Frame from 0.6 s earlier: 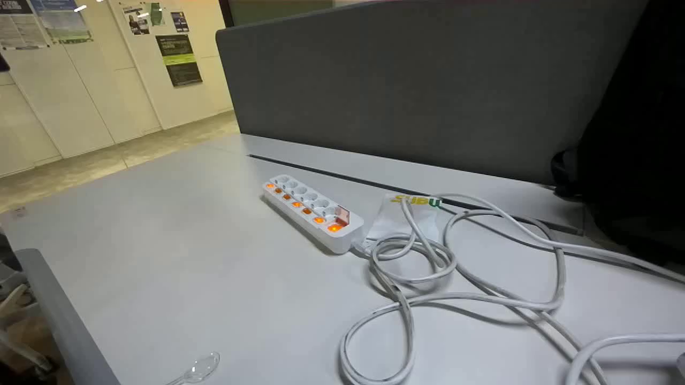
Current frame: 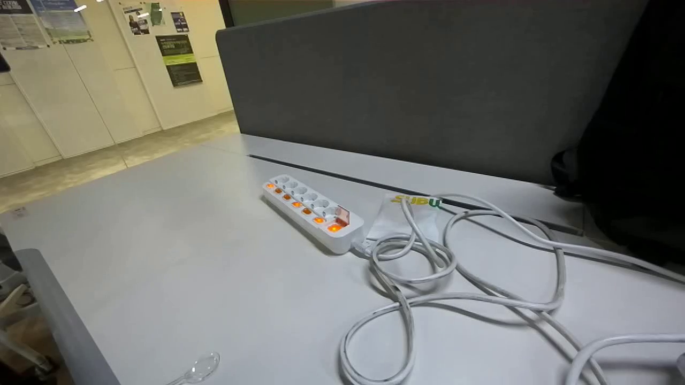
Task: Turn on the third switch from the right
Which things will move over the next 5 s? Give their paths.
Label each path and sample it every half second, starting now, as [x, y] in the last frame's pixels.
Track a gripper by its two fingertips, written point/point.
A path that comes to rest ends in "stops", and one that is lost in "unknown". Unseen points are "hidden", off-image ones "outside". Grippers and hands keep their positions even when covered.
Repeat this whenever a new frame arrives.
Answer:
black robot gripper: outside outside outside [266, 125]/[261, 124] [268, 145]/[265, 143] [275, 151]/[272, 150] [295, 176]/[291, 175] [302, 190]/[299, 188] [302, 200]/[299, 198] [305, 211]/[302, 208] [306, 210]/[303, 208]

